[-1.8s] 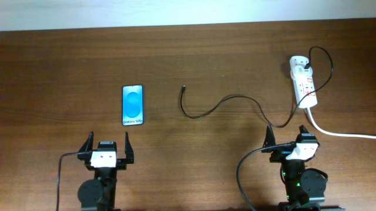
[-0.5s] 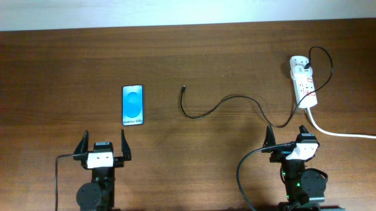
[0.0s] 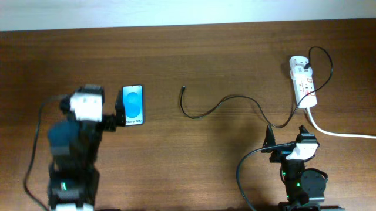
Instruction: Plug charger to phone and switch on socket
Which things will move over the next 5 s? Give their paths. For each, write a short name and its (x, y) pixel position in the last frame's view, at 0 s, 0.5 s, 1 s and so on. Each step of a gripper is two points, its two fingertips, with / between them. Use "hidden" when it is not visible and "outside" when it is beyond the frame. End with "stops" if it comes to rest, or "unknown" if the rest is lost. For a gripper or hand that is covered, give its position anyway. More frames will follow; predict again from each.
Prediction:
blue-screen Galaxy phone: (133, 105) (133, 105) (133, 105) (133, 105) (133, 105) (133, 105) (133, 105) (133, 104) (133, 103) (135, 99) (142, 90)
robot's left gripper: (83, 86)/(120, 91) (127, 99)/(151, 99) (122, 95)/(147, 93) (122, 103)/(146, 100) (122, 102)/(146, 99) (121, 102)/(146, 99) (124, 108)/(145, 106) (124, 107)/(146, 102) (123, 105)/(146, 101) (124, 97)/(143, 94) (133, 88)/(151, 81)

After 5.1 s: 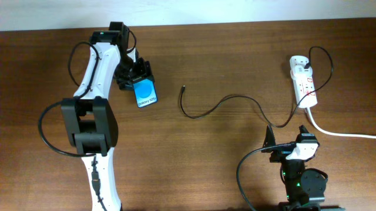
blue-screen Galaxy phone: (143, 88) (164, 81) (169, 79) (170, 80) (170, 86) (177, 92) (179, 95) (193, 62) (201, 40) (196, 38) (196, 39)
robot's left gripper: (136, 88)/(154, 80) (163, 88)/(173, 70) (172, 86)/(178, 64) (168, 90)/(174, 69) (169, 99)/(178, 80) (176, 104)/(185, 86) (180, 95)/(183, 88) (194, 60)/(195, 41) (194, 38)/(195, 29) (193, 33)/(194, 30) (193, 31)/(194, 30)
robot's right gripper: (270, 126)/(300, 126) (269, 126)/(299, 125) (266, 107)/(296, 109) (247, 87)/(271, 93) (185, 85)/(202, 92) (176, 95)/(186, 99) (182, 100)/(182, 100) (215, 43)/(215, 44) (202, 41)/(202, 42) (195, 42)/(195, 42) (195, 37)/(196, 46)

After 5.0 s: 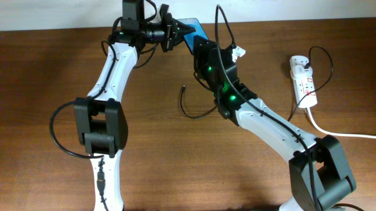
blue-screen Galaxy phone: (196, 39) (163, 46) (144, 50) (144, 50) (144, 50) (151, 51) (164, 52) (170, 52) (170, 51) (171, 52) (173, 53)
robot's left gripper: (193, 31)/(194, 30) (151, 39)/(151, 39) (144, 43)/(144, 42) (144, 43)/(144, 42) (144, 43)/(144, 42) (151, 43)/(151, 42) (166, 44)/(166, 44) (174, 45)/(174, 44) (169, 43)/(169, 42) (175, 45)/(175, 44) (175, 45)/(175, 44)
robot's right gripper: (195, 37)/(196, 46) (221, 61)/(231, 73) (182, 91)/(189, 95) (179, 94)/(184, 96) (188, 93)/(188, 93) (196, 88)/(196, 88) (174, 95)/(175, 95) (173, 91)/(173, 91) (175, 91)/(175, 91) stops

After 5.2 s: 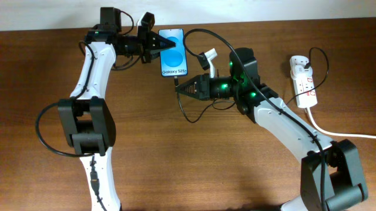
blue-screen Galaxy phone: (173, 53) (175, 53) (175, 53) (169, 59) (162, 66) (159, 85) (159, 97) (158, 99) stops
black charger cable: (255, 101) (255, 101) (255, 101) (253, 103) (251, 106) (248, 112) (247, 115) stops
robot's left gripper: (175, 45)/(175, 44) (177, 46)/(177, 45) (177, 46)/(177, 45) (180, 46)/(180, 46) (164, 44)/(164, 44) (161, 80)/(162, 80) (160, 91)/(160, 90) (155, 95)/(161, 92) (141, 99)/(152, 95) (111, 44)/(139, 38) (110, 44)/(139, 38)
robot's right gripper: (177, 89)/(177, 89) (177, 89)/(177, 89) (178, 88)/(178, 88) (179, 89)/(179, 89) (190, 82)/(194, 85) (215, 93)/(230, 96) (216, 93)/(231, 96) (216, 93)/(231, 97) (216, 94)/(231, 97) (283, 64)/(302, 72) (359, 72)/(374, 90)

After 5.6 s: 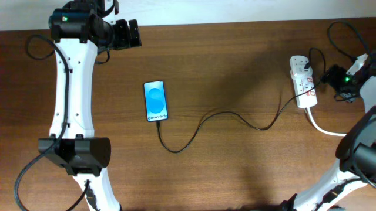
robot's right gripper: (320, 77)/(337, 90) (310, 78)/(327, 89) (311, 78)/(329, 89) (310, 78)/(327, 89) (309, 79)/(327, 90) (310, 79)/(330, 92) (347, 58)/(371, 75) (296, 51)/(329, 54) (293, 74)/(327, 78) (283, 89)/(320, 87) (270, 116)/(303, 113)

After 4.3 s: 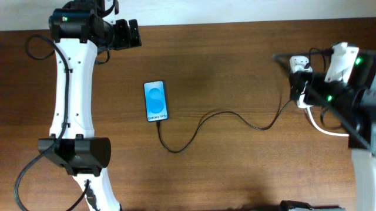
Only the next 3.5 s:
robot's left gripper: (110, 45)/(139, 38) (110, 45)/(139, 38) (110, 44)/(139, 38) (110, 44)/(139, 38) (107, 45)/(137, 38) (96, 86)/(129, 90) (99, 124)/(132, 129) (102, 131)/(134, 136)
robot's right gripper: (291, 77)/(327, 80) (272, 112)/(305, 109) (267, 122)/(298, 120) (263, 127)/(292, 125) stops

